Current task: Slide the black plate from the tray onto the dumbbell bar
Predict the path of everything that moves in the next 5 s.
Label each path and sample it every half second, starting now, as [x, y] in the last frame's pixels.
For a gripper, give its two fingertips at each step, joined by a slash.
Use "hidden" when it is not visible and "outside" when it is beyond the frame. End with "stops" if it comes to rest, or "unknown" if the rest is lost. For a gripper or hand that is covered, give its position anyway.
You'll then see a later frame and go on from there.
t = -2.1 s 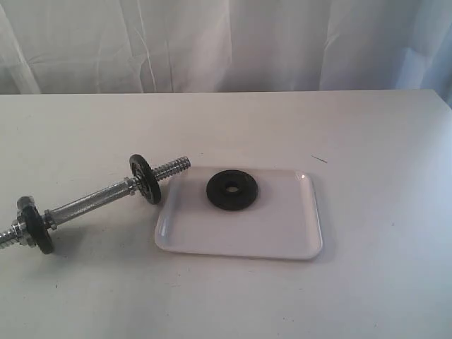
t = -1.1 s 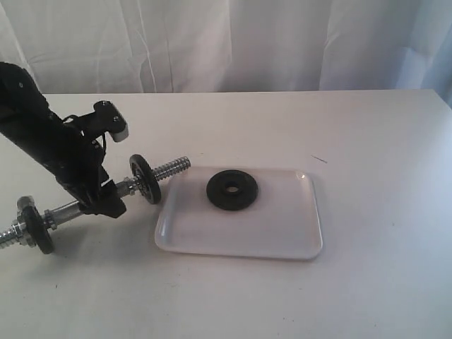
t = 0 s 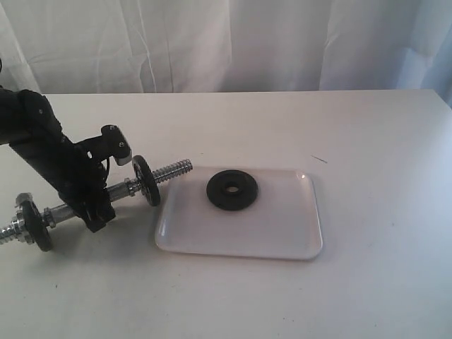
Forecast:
chrome dumbbell bar with plates: [91, 202] [90, 196] [86, 186] [81, 196] [76, 205] [73, 206] [73, 203] stops
robot's left gripper: [105, 206]/[112, 220] [106, 193]/[114, 206] [105, 176]/[114, 190] [96, 204]/[106, 217] [87, 198]/[98, 212] [87, 198]/[98, 213] [87, 195]/[98, 210] [87, 191]/[99, 206] stops
robot's right gripper: outside outside outside outside outside outside [303, 92]/[326, 91] [211, 183]/[257, 162] [204, 190]/[248, 165] [204, 201]/[247, 176] [205, 196]/[247, 170]

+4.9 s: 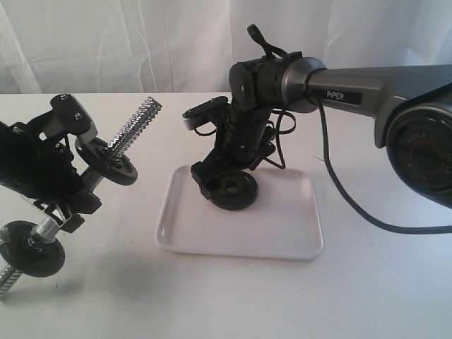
black weight plate: [232, 189] [232, 189] [231, 193] [228, 197] [224, 190] [211, 140] [198, 96] [185, 84] [164, 94] [169, 101] [167, 102]
chrome dumbbell bar with plates: [73, 202] [73, 201] [73, 201] [73, 201] [73, 201] [73, 201] [73, 201] [74, 200] [80, 198] [81, 198] [84, 198]
robot's left gripper: [87, 190]/[99, 205] [87, 189]/[99, 204] [87, 189]/[99, 204] [87, 189]/[99, 203] [87, 189]/[99, 203] [87, 189]/[99, 204] [87, 189]/[99, 204] [87, 189]/[99, 204] [96, 187]/[107, 201] [96, 187]/[107, 202] [105, 186]/[115, 201]
robot's right gripper: [205, 196]/[247, 170] [209, 205]/[251, 179] [206, 208]/[248, 183] [208, 206]/[247, 184] [195, 214]/[241, 202] [198, 136]/[239, 151] [172, 72]/[212, 104] [152, 64]/[193, 101] [131, 65]/[174, 103] [137, 78]/[182, 110] [134, 74]/[178, 108]

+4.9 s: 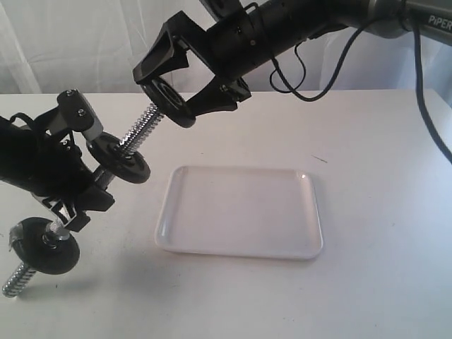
black weight plate: [168, 101] [162, 108] [155, 115] [146, 128] [129, 157] [127, 153] [128, 159] [147, 153] [217, 202] [264, 257] [294, 300]
chrome dumbbell bar with plates: [84, 198] [85, 198] [87, 197] [87, 199] [83, 205] [84, 205] [86, 219] [106, 210] [159, 236] [201, 268] [220, 295]
robot's left gripper: [102, 187]/[113, 202] [105, 185]/[116, 200] [106, 186]/[116, 201] [106, 187]/[116, 202] [103, 195]/[112, 211] [100, 184]/[113, 197] [101, 201]/[118, 206] [119, 188]/[134, 195] [180, 223]/[187, 241] [218, 262]/[219, 288] [240, 296]/[239, 324]
robot's right gripper: [136, 77]/[181, 109] [127, 78]/[173, 111] [119, 98]/[168, 123] [117, 94]/[168, 120] [133, 22]/[179, 58] [221, 52]/[221, 52] [225, 54]/[226, 54] [251, 47]/[251, 47] [291, 50]/[291, 50] [317, 32]/[317, 32] [334, 8]/[335, 8]

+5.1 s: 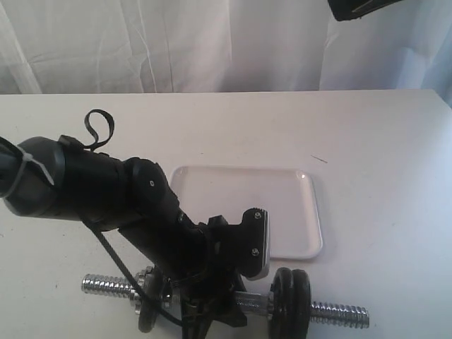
black weight plate: [299, 309] [304, 300] [304, 296] [304, 293] [304, 288] [303, 285] stops
chrome dumbbell bar with plates: [223, 301] [225, 293] [225, 289] [225, 287] [226, 282] [226, 279] stops
robot's left gripper: [244, 299]/[243, 327] [248, 288]/[249, 316] [248, 288]/[249, 315] [248, 286]/[249, 313] [255, 272]/[258, 303] [258, 256]/[262, 288] [258, 193]/[260, 200] [105, 103]/[108, 105] [11, 131]/[15, 133] stops
robot's right gripper: [335, 8]/[335, 8] [335, 8]/[335, 8] [335, 8]/[335, 8] [335, 8]/[335, 8] [335, 8]/[335, 8] [335, 8]/[335, 8] [342, 8]/[342, 8] [380, 136]/[381, 136] [381, 206]/[381, 206] [451, 221]/[451, 221] outside

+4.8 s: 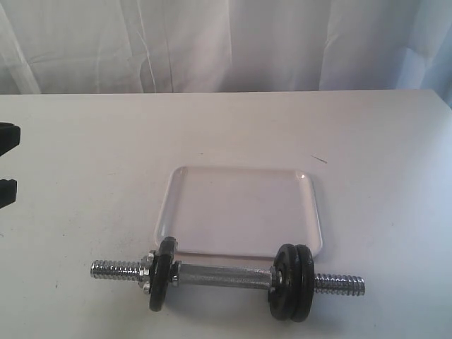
robot's left gripper: [11, 132]/[14, 133] [11, 132]/[14, 133] [11, 132]/[14, 133] outside outside outside outside stops

